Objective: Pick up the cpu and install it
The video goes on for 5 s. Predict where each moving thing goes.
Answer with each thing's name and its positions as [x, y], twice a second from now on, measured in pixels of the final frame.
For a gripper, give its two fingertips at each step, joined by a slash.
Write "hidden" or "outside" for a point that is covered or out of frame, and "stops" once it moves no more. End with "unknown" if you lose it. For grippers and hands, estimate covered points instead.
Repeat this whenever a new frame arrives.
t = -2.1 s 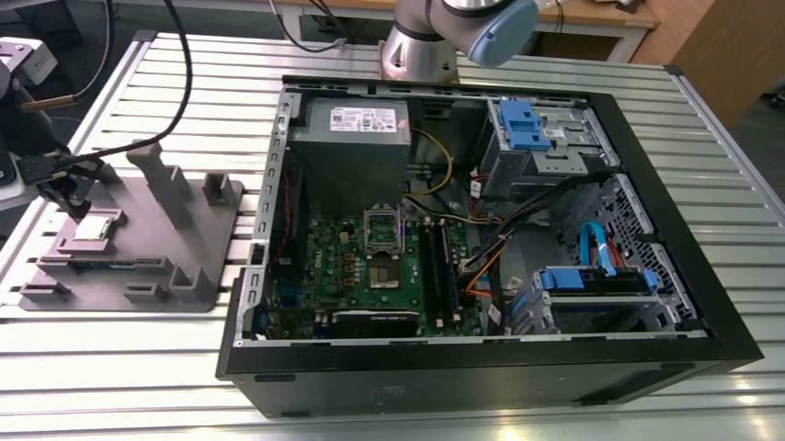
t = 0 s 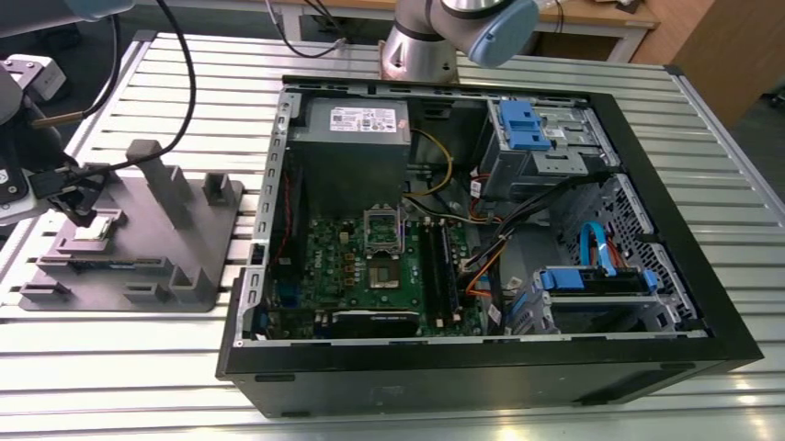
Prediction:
gripper: [93, 239]/[92, 239] [93, 239]/[92, 239] [94, 240]/[93, 240] [94, 241]/[94, 241] [94, 242]/[94, 242] [95, 242]/[94, 242] [95, 243]/[93, 243] [100, 244]/[84, 243] [106, 244]/[75, 243] stops

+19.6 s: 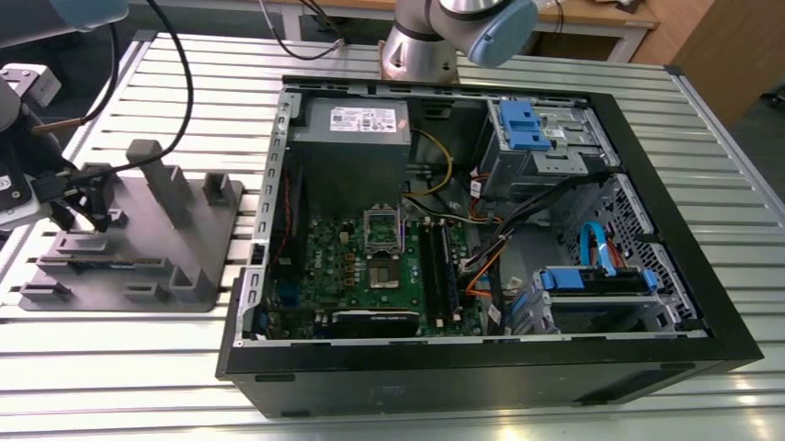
silver CPU chip: [85, 222] [82, 219] [80, 216] [77, 214] [76, 213] [76, 213] [75, 211] [71, 207] [66, 202] stops
gripper: [108, 243]/[78, 243] [107, 242]/[76, 242] [104, 239]/[73, 239] [101, 236]/[70, 235] [101, 235]/[69, 235] [100, 235]/[69, 235] [100, 234]/[68, 234] [96, 230]/[64, 230] [91, 225]/[58, 224] stops

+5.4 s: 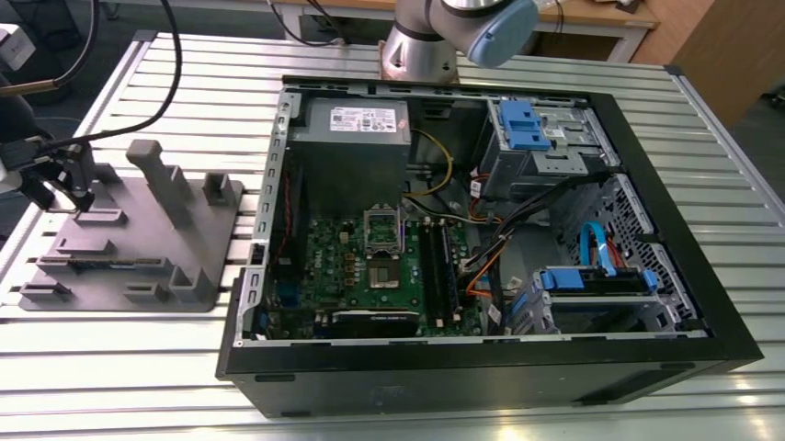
silver CPU chip: [65, 201] [60, 196] [53, 189] [44, 179] [36, 170] [30, 164] [26, 160] [23, 157] [20, 153] [17, 150] [10, 144]
gripper: [90, 223]/[57, 223] [87, 220]/[54, 220] [81, 213]/[47, 213] [72, 203]/[37, 202] [63, 193]/[27, 193] [56, 186]/[19, 186] [56, 186]/[19, 185] [55, 185]/[18, 184] [52, 182]/[15, 181] [47, 176]/[9, 175] [41, 169]/[2, 168]

